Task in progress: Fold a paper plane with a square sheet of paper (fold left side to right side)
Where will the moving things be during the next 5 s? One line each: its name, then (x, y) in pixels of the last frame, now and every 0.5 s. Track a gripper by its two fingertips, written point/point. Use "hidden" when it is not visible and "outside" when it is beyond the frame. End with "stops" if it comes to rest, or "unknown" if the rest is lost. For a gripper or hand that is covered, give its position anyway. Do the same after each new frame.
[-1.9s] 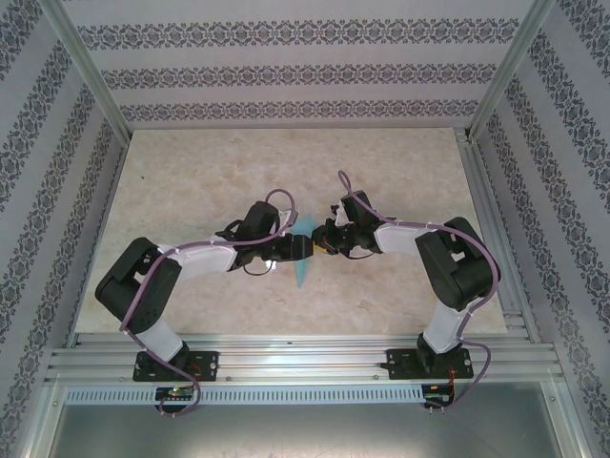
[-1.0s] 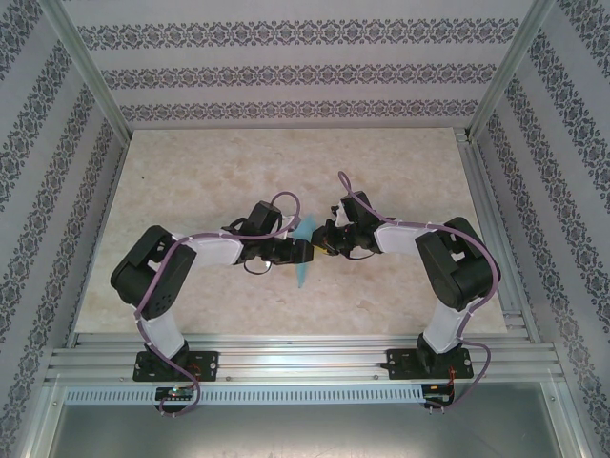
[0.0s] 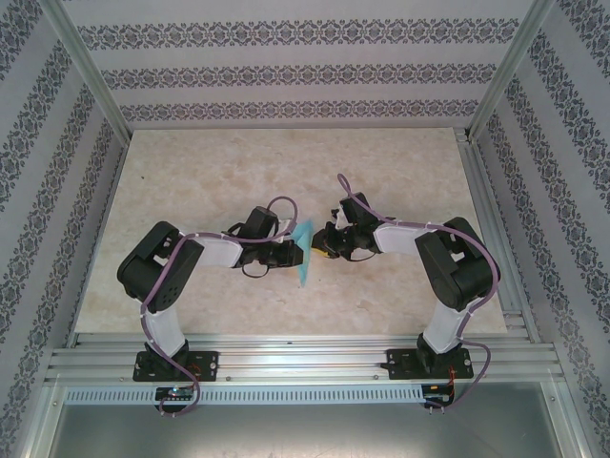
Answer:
robot's left gripper: (302, 261)/(304, 260) (297, 253)/(297, 253) (298, 255)/(298, 255) (297, 255)/(297, 255) (298, 255)/(298, 255) (297, 254)/(297, 254) stops
robot's right gripper: (310, 248)/(313, 250) (312, 248)/(314, 249) (306, 222)/(307, 223) (304, 221)/(306, 222) (304, 225)/(305, 226) (304, 225)/(306, 226) (304, 225)/(306, 226) (310, 225)/(314, 228) (312, 247)/(315, 248) (295, 262)/(297, 263) (298, 267)/(300, 268)

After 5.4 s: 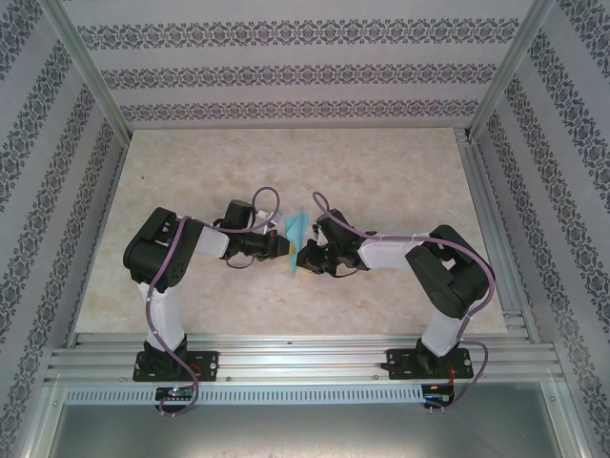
robot's left gripper: (294, 251)/(294, 251) (294, 251)/(294, 251) (294, 251)/(294, 251) (294, 251)/(294, 251) (293, 251)/(293, 251) (292, 250)/(292, 250) (292, 250)/(292, 250) (287, 250)/(290, 248) (280, 245)/(289, 242) (279, 254)/(291, 252) (288, 260)/(300, 260)
robot's right gripper: (296, 265)/(298, 266) (295, 263)/(296, 263) (292, 264)/(293, 265) (290, 265)/(291, 265) (290, 263)/(293, 265) (306, 229)/(312, 232) (296, 218)/(304, 223) stops

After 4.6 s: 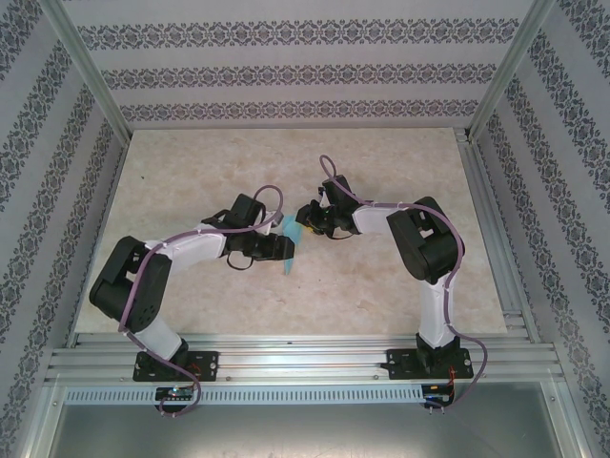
robot's left gripper: (280, 256)/(294, 255) (287, 260)/(300, 260) (288, 262)/(297, 262) (291, 263)/(294, 263) stops
robot's right gripper: (296, 222)/(301, 225) (296, 222)/(301, 225) (296, 222)/(301, 225) (296, 222)/(301, 225) (296, 222)/(301, 226) (296, 222)/(301, 226) (310, 218)/(315, 222) (290, 241)/(292, 243) stops

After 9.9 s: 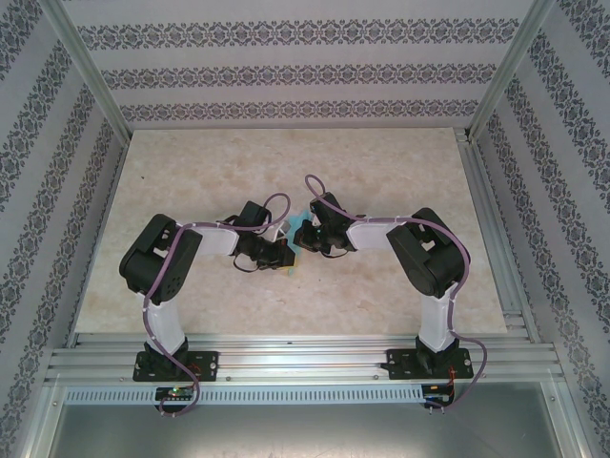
robot's left gripper: (296, 266)/(296, 266) (297, 266)/(297, 266) (297, 267)/(297, 267) (297, 267)/(297, 267) (297, 267)/(297, 267) (298, 267)/(298, 267) (299, 267)/(299, 267) (299, 267)/(299, 267) (299, 268)/(299, 268) (300, 272)/(300, 272) (293, 292)/(293, 292)
robot's right gripper: (296, 243)/(297, 244) (296, 243)/(297, 243) (317, 235)/(318, 235) (298, 252)/(299, 252) (315, 213)/(324, 216) (303, 216)/(308, 217) (294, 238)/(296, 239) (298, 241)/(301, 242) stops

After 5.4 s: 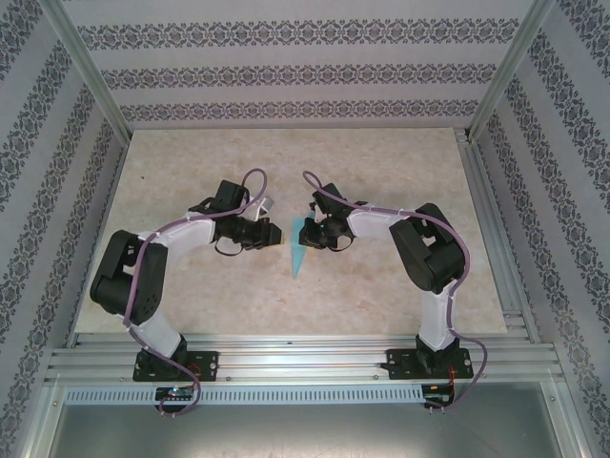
robot's left gripper: (282, 244)/(284, 243) (289, 246)/(290, 245) (286, 245)/(292, 242) (291, 237)/(298, 233) (295, 234)/(299, 231) (299, 230)/(300, 229) (301, 230)/(301, 230) (301, 230)/(301, 230) (301, 225)/(301, 225) stops
robot's right gripper: (302, 243)/(304, 244) (302, 243)/(304, 244) (303, 240)/(307, 241) (306, 237)/(310, 239) (306, 237)/(310, 239) (306, 239)/(310, 240) (307, 240)/(310, 241) (320, 215)/(328, 219) (325, 226)/(327, 227) (321, 221)/(323, 222) (319, 222)/(322, 223)

